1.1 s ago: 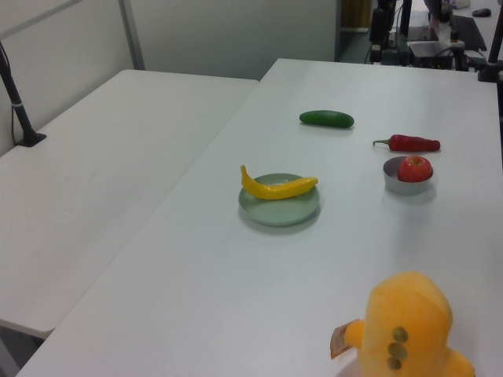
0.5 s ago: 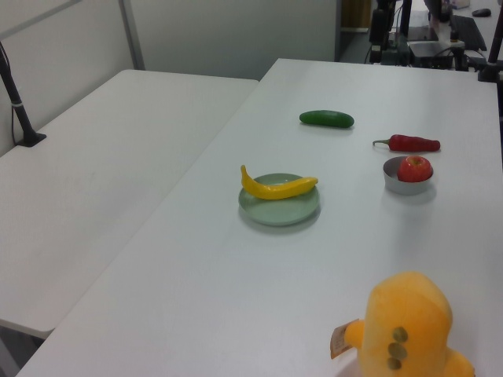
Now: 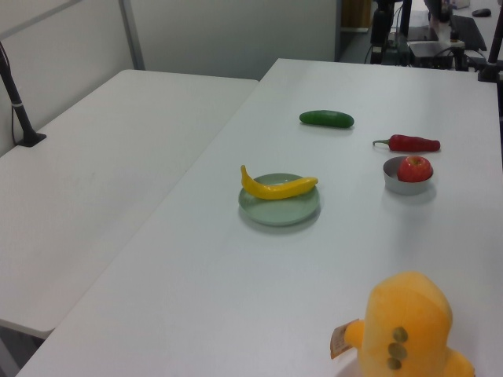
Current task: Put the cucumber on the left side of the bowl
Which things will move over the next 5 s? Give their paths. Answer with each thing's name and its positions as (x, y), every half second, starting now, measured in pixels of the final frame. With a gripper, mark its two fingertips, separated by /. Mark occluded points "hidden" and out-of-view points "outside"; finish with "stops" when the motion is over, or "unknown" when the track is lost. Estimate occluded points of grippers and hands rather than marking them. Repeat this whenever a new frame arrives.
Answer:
green cucumber: (327, 119) (327, 119) (327, 119) (327, 119) (327, 119) (327, 119) (327, 119) (325, 116) (326, 91) (347, 75) (381, 78)
gripper: (380, 53)/(376, 65) (377, 56)/(382, 68) (364, 61)/(367, 76) (341, 51)/(336, 67) (327, 81)/(321, 98) (326, 104)/(320, 121) (328, 111)/(323, 129) (326, 117)/(323, 126) (324, 89)/(321, 98) (345, 57)/(342, 65) (381, 73)/(383, 79)

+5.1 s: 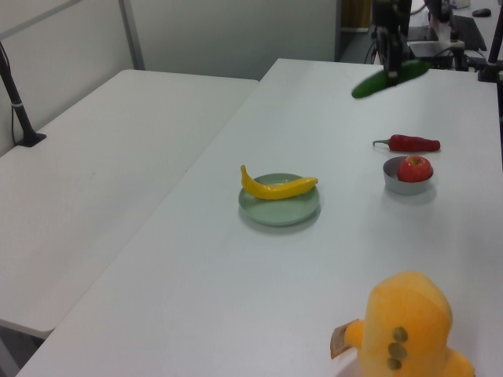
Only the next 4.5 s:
green cucumber: (390, 79) (406, 128) (403, 165) (396, 184) (393, 194) (394, 198) stops
gripper: (389, 85)/(392, 91) (403, 134)/(407, 141) (399, 169)/(402, 179) (392, 187)/(393, 199) (391, 186)/(392, 199) (385, 174)/(385, 195) (375, 141)/(372, 162) (383, 71)/(375, 88) (406, 37)/(394, 52) (389, 40)/(380, 52)

